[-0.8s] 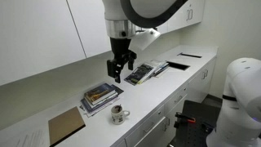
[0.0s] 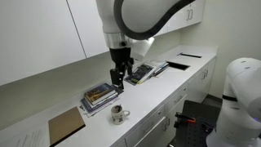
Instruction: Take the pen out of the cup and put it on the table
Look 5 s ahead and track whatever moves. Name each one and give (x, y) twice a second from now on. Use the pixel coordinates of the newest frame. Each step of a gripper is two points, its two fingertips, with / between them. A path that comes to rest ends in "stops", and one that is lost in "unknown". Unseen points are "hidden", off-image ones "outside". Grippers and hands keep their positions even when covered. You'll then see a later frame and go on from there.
orange and black pen: (118, 112) (118, 112) (118, 112) (118, 112) (118, 112) (118, 112) (118, 112) (118, 112) (117, 111) (117, 110) (115, 105)
gripper: (129, 75)/(121, 88) (126, 93)/(125, 105) (128, 95)/(130, 105) (127, 95)/(130, 106) (124, 102)/(127, 108) (118, 105)/(121, 110) (117, 108)/(118, 111) (117, 108)/(118, 111) (118, 107)/(119, 109) (117, 106)/(118, 107) (115, 101)/(116, 102)

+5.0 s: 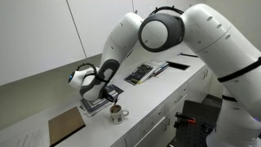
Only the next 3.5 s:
orange and black pen: (115, 105) (115, 102) (119, 97) (124, 95) (125, 96) (127, 98) (130, 101) (132, 102)
gripper: (115, 101)/(116, 102) (116, 95)/(117, 95) (121, 93)/(121, 94) (127, 91)/(127, 92) (128, 96)/(128, 97) (131, 97)/(130, 98) (135, 100)/(134, 101) (137, 98)/(132, 103)

